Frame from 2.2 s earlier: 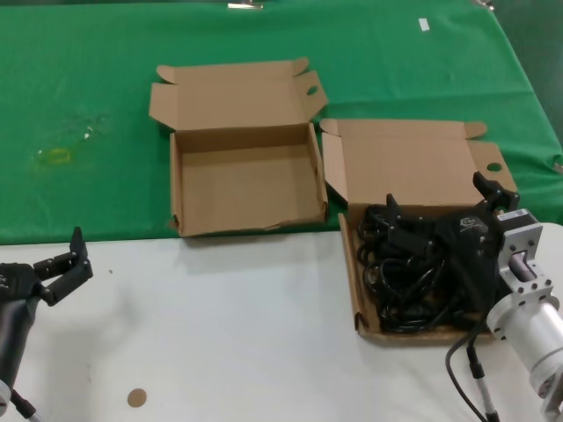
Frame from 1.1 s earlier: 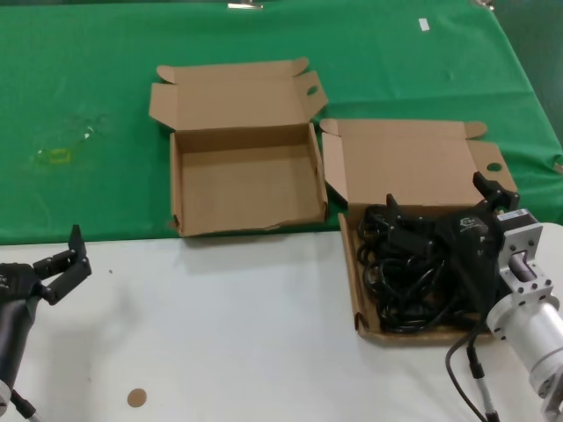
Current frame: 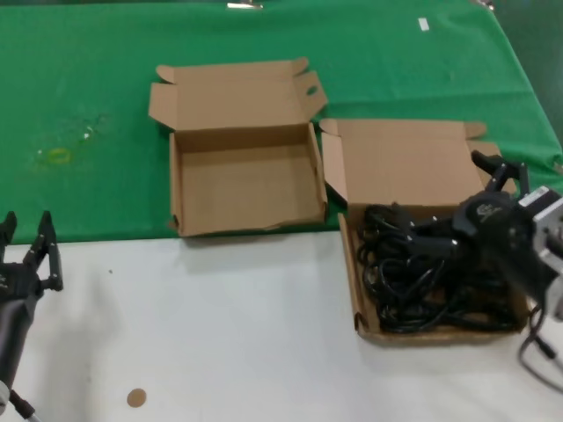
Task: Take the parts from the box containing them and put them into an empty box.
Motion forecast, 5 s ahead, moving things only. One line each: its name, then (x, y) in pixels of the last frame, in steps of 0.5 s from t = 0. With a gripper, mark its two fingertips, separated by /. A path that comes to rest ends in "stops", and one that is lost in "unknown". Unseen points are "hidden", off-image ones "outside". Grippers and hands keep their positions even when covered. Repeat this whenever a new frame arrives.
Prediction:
bundled black power cord: (424, 266) (424, 266) (424, 266) (424, 266) (424, 266) (425, 264) (426, 255) (389, 230) (326, 195) (263, 161) (246, 152)
robot's left gripper: (15, 221)/(52, 219) (28, 219)/(39, 218) stops
robot's right gripper: (402, 206)/(478, 156) (433, 266)/(465, 180) (463, 309)/(454, 220) (451, 303)/(434, 223) (443, 287)/(430, 229) (439, 273)/(432, 240) (442, 258)/(438, 244) (444, 240)/(441, 228) (377, 188)/(375, 176) (281, 163)/(279, 151) (240, 161)/(238, 150)

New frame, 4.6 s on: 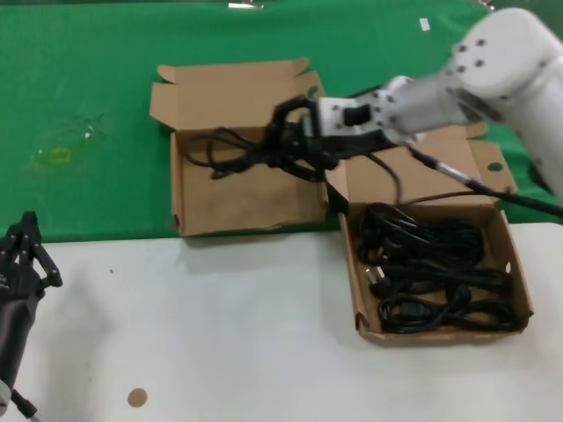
bundled black power cord: (251, 154) (245, 152) (240, 149) (236, 172) stops
robot's left gripper: (31, 218)/(37, 218) (31, 218)/(37, 218) (31, 218)/(37, 218) (31, 218)/(37, 218) (31, 218)/(37, 218) (25, 219)/(43, 218) (9, 223)/(57, 220) outside/(72, 225) outside/(78, 228) stops
robot's right gripper: (265, 160)/(263, 148) (241, 162)/(239, 151) (245, 155)/(244, 140) (245, 159)/(241, 129) (249, 167)/(242, 107) (242, 181)/(247, 106) (244, 189)/(273, 115) (271, 191)/(322, 130) (319, 194)/(387, 151) (381, 200)/(462, 174) (395, 201)/(478, 180)

